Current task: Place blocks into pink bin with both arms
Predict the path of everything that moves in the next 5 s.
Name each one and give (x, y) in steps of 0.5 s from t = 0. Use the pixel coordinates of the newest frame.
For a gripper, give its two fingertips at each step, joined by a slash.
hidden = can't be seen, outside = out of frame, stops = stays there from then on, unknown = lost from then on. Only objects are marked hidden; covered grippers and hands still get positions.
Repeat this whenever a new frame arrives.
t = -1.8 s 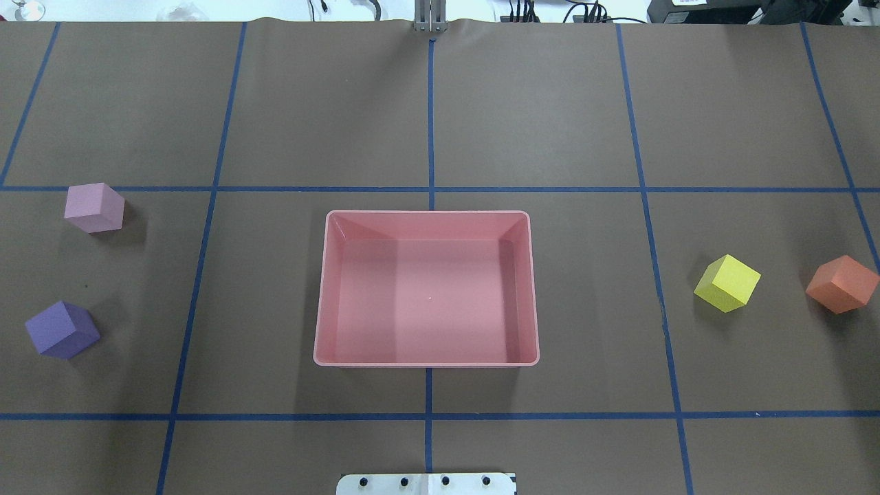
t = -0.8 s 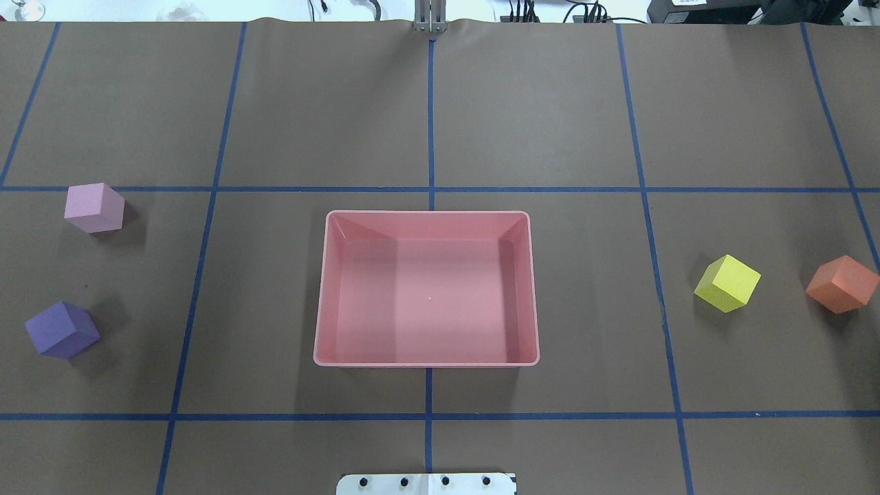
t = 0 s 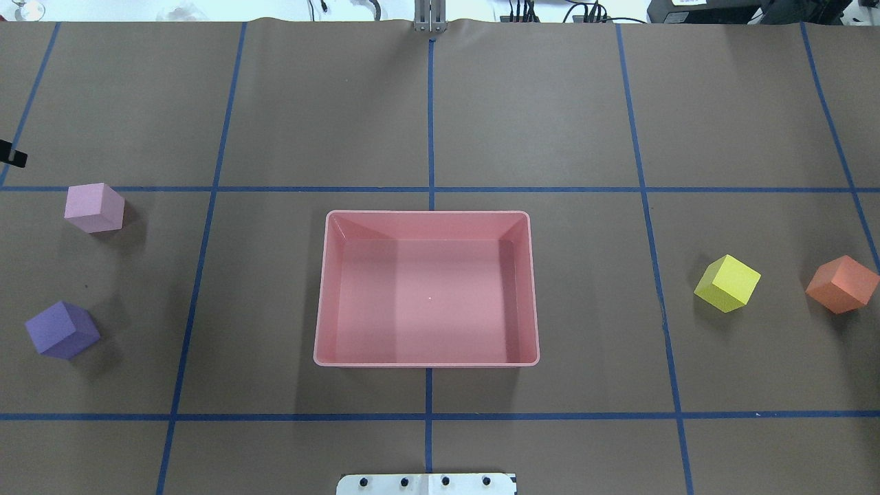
light pink block: (95, 208) (95, 208) (96, 208) (106, 204) (141, 177) (221, 180) (331, 222) (383, 265) (384, 264) (380, 257) (380, 257)
robot's left gripper: outside/(24, 162) (59, 184)/(108, 187) (71, 197)/(120, 201) (83, 202)/(123, 206) (117, 179)/(148, 184) (193, 152)/(230, 154) (327, 214)/(362, 214) (362, 245)/(403, 247) (293, 203)/(354, 221) (253, 176)/(313, 199) (253, 175)/(313, 197)
robot's right gripper: outside outside outside outside outside outside outside outside (865, 205)/outside (786, 245)/(829, 222) (736, 284)/(774, 254)

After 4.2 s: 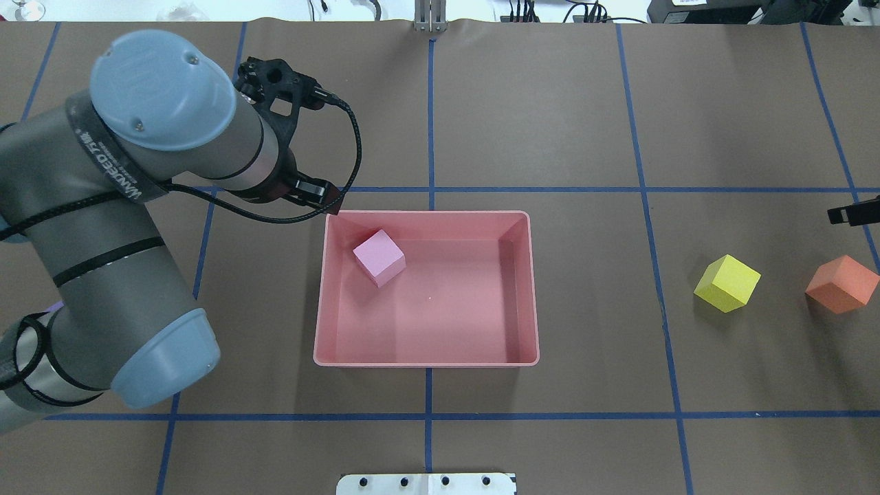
yellow block: (727, 283) (727, 283) (727, 283) (727, 283) (726, 279) (721, 273) (674, 251) (609, 235) (495, 260) (434, 270) (421, 263)
robot's left gripper: (265, 184)/(326, 206) (253, 175)/(313, 198) (254, 174)/(314, 197) (255, 175)/(315, 198) (255, 175)/(314, 198) (225, 149)/(285, 174) (106, 122)/(161, 153) (46, 171)/(90, 202) (24, 202)/(63, 233) (23, 213)/(59, 246) (46, 250)/(74, 290)
robot's right gripper: (831, 218)/(878, 204) (761, 264)/(801, 237) (727, 293)/(764, 262) (721, 299)/(756, 268) (709, 292)/(741, 263) (701, 281)/(727, 264) (667, 259)/(697, 252) (584, 229)/(622, 236) (473, 246)/(516, 260) (429, 256)/(488, 277) (491, 233)/(555, 242)

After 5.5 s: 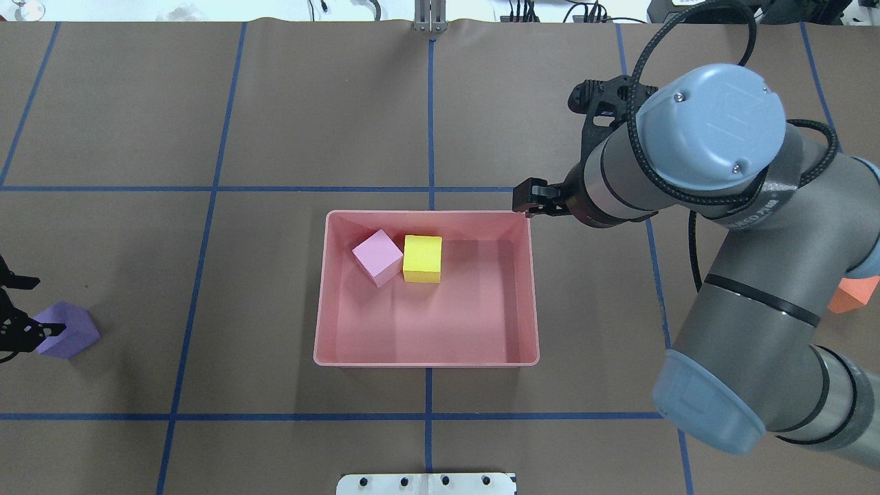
purple block: (62, 330) (62, 331) (64, 334) (94, 319) (124, 304) (189, 264) (285, 225) (351, 293) (370, 320) stops
robot's left gripper: (37, 285)/(61, 328) (44, 310)/(66, 352) (48, 321)/(70, 362) (57, 327)/(73, 356) (96, 315)/(110, 339) (175, 262)/(197, 283) (264, 222)/(294, 238) (328, 235)/(383, 254) (338, 237)/(394, 256) stops
robot's right gripper: (530, 211)/(596, 216) (536, 210)/(601, 214) (536, 208)/(602, 213) (554, 200)/(620, 202) (653, 149)/(718, 143) (768, 149)/(827, 134) (822, 188)/(871, 167) (855, 237)/outside (863, 252)/outside (845, 271)/(879, 243) (839, 290)/(872, 262)

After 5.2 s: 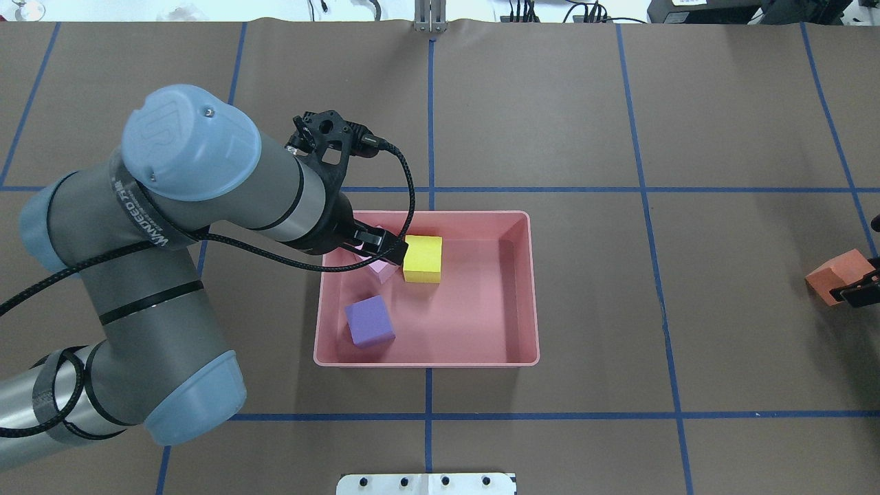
orange block: (842, 278) (828, 269) (814, 260) (779, 233) (685, 199) (565, 206) (489, 251) (491, 275) stops
robot's left gripper: (339, 237)/(395, 256) (338, 237)/(394, 256) (330, 228)/(385, 250) (219, 172)/(267, 204) (60, 129)/(103, 166) outside outside outside outside outside outside
robot's right gripper: (836, 295)/(869, 267) (830, 298)/(861, 271) (819, 284)/(844, 268) (770, 241)/(798, 234) (677, 191)/(710, 196) (528, 196)/(569, 209) (443, 234)/(503, 252) (507, 190)/(577, 201) (682, 99)/(754, 95) (851, 73)/outside outside

